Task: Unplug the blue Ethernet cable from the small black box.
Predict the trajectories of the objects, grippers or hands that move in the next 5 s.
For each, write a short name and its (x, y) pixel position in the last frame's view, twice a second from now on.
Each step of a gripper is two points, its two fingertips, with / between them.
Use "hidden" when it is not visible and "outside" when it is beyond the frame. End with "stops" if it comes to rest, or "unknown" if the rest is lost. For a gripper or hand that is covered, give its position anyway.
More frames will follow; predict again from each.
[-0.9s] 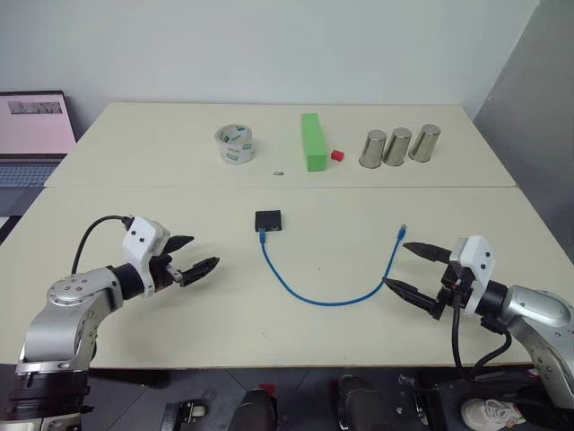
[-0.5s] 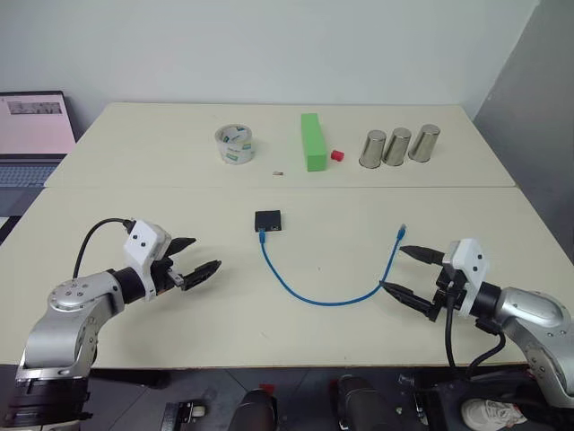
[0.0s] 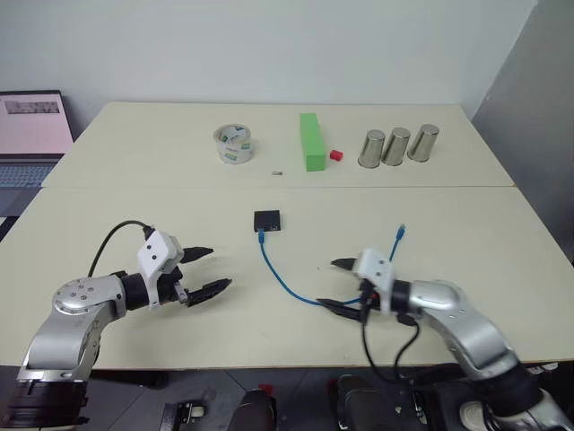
small black box: (268, 221) (268, 221) (275, 223) (294, 238) (300, 248) (297, 248) (293, 247) (286, 247) (277, 248) (278, 253) (292, 256)
blue Ethernet cable: (332, 277) (332, 277) (354, 268) (392, 260) (402, 257) (400, 256) (399, 254) (395, 252) (391, 251) (391, 252) (395, 256)
left gripper: (214, 251)/(232, 280) (215, 240)/(231, 271) (215, 233)/(231, 265) (229, 235)/(243, 267) (238, 239)/(251, 271) (238, 240)/(252, 272) (252, 249)/(266, 271) (268, 252)/(278, 266) (284, 252)/(289, 261) (288, 257)/(291, 264) (300, 258)/(302, 269)
right gripper: (330, 262)/(316, 300) (305, 274)/(298, 295) (323, 278)/(320, 286) (373, 272)/(370, 284) (366, 260)/(359, 280) (322, 251)/(316, 265) (311, 253)/(309, 261) (304, 251)/(304, 259) (298, 248)/(299, 256) (303, 245)/(305, 270) (309, 246)/(306, 272)

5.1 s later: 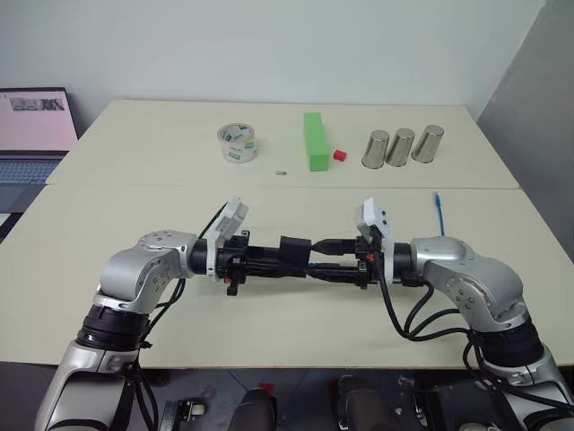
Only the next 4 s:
small black box: (295, 256) (296, 257) (295, 258) (291, 262) (282, 268) (268, 251) (246, 213) (210, 217) (202, 220)
blue Ethernet cable: (396, 257) (396, 258) (396, 258) (400, 261) (412, 262) (421, 252) (431, 242) (437, 243) (431, 242)
left gripper: (302, 259)/(305, 270) (302, 260)/(305, 270) (302, 260)/(305, 271) (298, 264)/(300, 276) (289, 269)/(289, 280) (274, 251)/(275, 262) (246, 212)/(253, 221) (206, 213)/(219, 219) (187, 241)/(218, 251)
right gripper: (310, 247)/(306, 271) (310, 256)/(304, 276) (312, 260)/(309, 277) (318, 268)/(316, 276) (334, 271)/(331, 278) (346, 242)/(340, 253) (355, 213)/(341, 238) (314, 217)/(303, 251) (336, 233)/(322, 261)

